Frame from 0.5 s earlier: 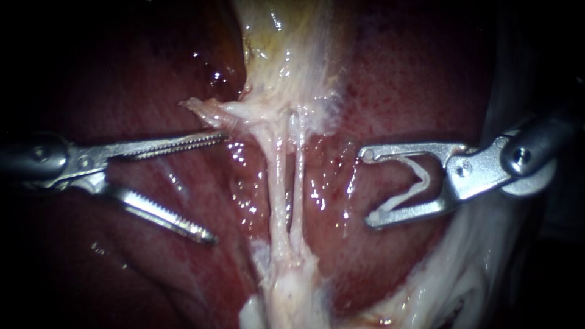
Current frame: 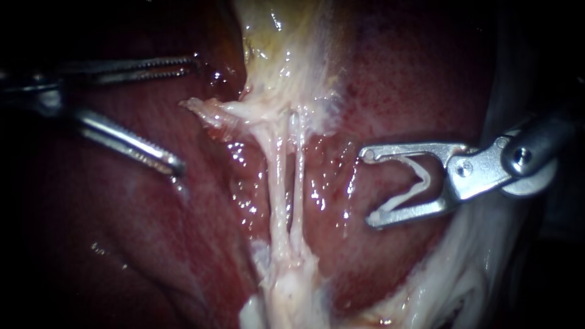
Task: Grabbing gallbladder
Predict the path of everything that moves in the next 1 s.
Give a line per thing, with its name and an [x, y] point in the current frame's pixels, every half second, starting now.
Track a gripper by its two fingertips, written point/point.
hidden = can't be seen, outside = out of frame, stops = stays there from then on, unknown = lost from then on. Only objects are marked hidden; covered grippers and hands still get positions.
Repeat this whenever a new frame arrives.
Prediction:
left gripper: [198, 62]/[182, 170] [238, 90]/[227, 133] [238, 115]/[236, 124]

